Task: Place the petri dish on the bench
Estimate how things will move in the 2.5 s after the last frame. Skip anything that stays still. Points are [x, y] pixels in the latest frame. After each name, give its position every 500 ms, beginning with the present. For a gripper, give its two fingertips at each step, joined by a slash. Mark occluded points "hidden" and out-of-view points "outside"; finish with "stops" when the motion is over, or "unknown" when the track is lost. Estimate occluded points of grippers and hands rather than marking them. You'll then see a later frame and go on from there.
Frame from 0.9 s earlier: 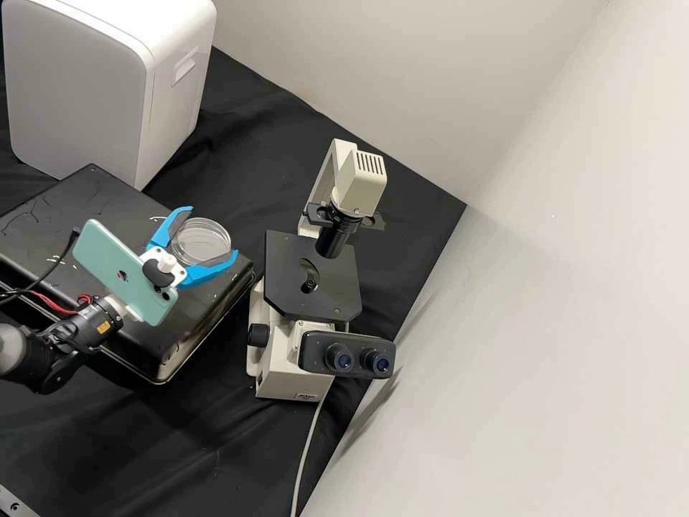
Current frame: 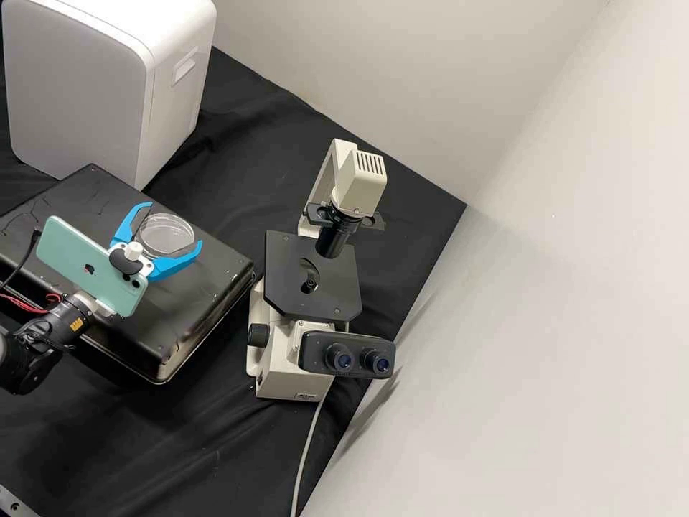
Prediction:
clear petri dish: [165, 237] [171, 252] [177, 266] [180, 265] stops
blue gripper: [152, 203]/[201, 241] [159, 218]/[206, 257] [167, 234]/[210, 273] [172, 234]/[213, 271] [172, 231]/[217, 272] [168, 227]/[220, 274]

